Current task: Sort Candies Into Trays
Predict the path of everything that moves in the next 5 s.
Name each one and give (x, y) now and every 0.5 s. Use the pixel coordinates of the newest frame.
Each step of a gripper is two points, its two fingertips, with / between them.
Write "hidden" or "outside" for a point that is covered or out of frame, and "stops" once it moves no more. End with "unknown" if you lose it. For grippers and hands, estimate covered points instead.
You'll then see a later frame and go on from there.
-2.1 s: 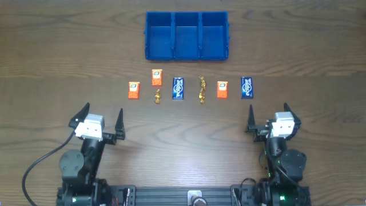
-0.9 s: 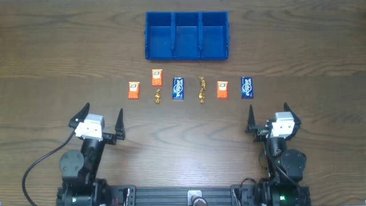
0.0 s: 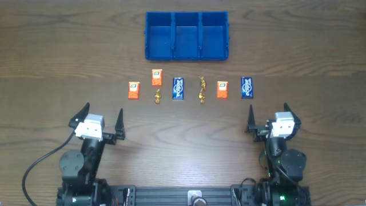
robot's left gripper: (94, 100)/(125, 108) (94, 100)/(125, 108) (97, 100)/(126, 108) (108, 66)/(137, 72) (122, 73)/(147, 74) (130, 81)/(152, 82) (129, 86)/(150, 87) (130, 86)/(146, 87) (132, 86)/(144, 87) stops

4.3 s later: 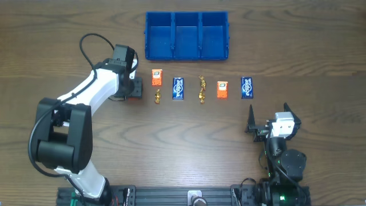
orange Tic Tac packet: (134, 90) hidden hidden hidden hidden hidden (161, 38) (162, 45) (162, 45) hidden hidden
robot's left gripper: (132, 86)/(143, 87) (134, 87)/(142, 87) (139, 66)/(148, 68) outside/(157, 1) (158, 21)/(167, 23) (162, 26)/(170, 27) (158, 25)/(169, 26) (151, 30)/(174, 32) (154, 31)/(181, 33) (152, 68)/(174, 68) (153, 75)/(173, 75)

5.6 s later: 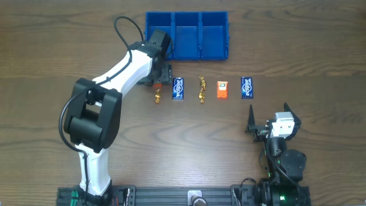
orange Tic Tac packet: (157, 79) (158, 79) (158, 79) hidden hidden hidden hidden hidden (161, 47) stops
robot's left gripper: (152, 75)/(171, 75) (156, 76)/(168, 76) (159, 76)/(167, 76) (161, 50)/(170, 50) (158, 5)/(168, 6) (159, 24)/(168, 25) (159, 29)/(168, 30) (158, 30)/(173, 31) (154, 30)/(179, 31) (162, 32)/(188, 34) (214, 59)/(242, 64)

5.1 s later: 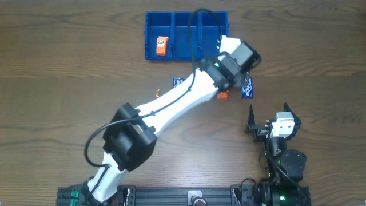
orange Tic Tac packet: (222, 90) (222, 92) (222, 92) (222, 92) hidden hidden (161, 30) (160, 31) (158, 33) (159, 36) (161, 43)
robot's left gripper: (220, 67)/(247, 72) (216, 81)/(241, 84) (219, 83)/(237, 84) (223, 85)/(231, 85) (223, 76)/(232, 77) (182, 12)/(192, 11) (157, 10)/(167, 9) (162, 23)/(171, 23) (159, 23)/(168, 22) (160, 28)/(169, 27) (153, 29)/(178, 26)

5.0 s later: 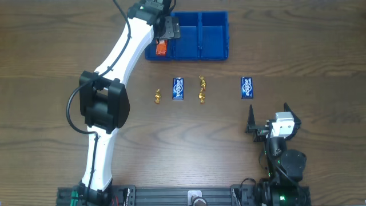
robot's left gripper: (153, 29)/(178, 26) (150, 21)/(177, 19) outside outside (18, 58)/(70, 59) (69, 93)/(109, 101) (93, 96)/(126, 105) (103, 100)/(133, 110) stops
robot's right gripper: (252, 105)/(284, 103) (252, 105)/(284, 103) (252, 105)/(284, 103) (252, 105)/(284, 103) (252, 105)/(284, 103) (252, 105)/(284, 103) (252, 105)/(284, 103) (252, 105)/(284, 103) (252, 105)/(284, 103) (246, 103)/(280, 95) (241, 107)/(273, 94)

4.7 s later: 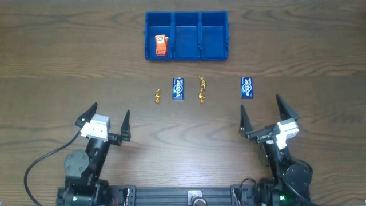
robot's right gripper: (243, 105)/(276, 94) (242, 106)/(275, 93) (250, 63)/(285, 58) (236, 68)/(265, 66) (233, 83)/(259, 83) (234, 88)/(260, 87) (235, 90)/(259, 89) (237, 90)/(255, 90) (242, 90)/(251, 90) (233, 72)/(243, 71) (192, 22)/(204, 20)

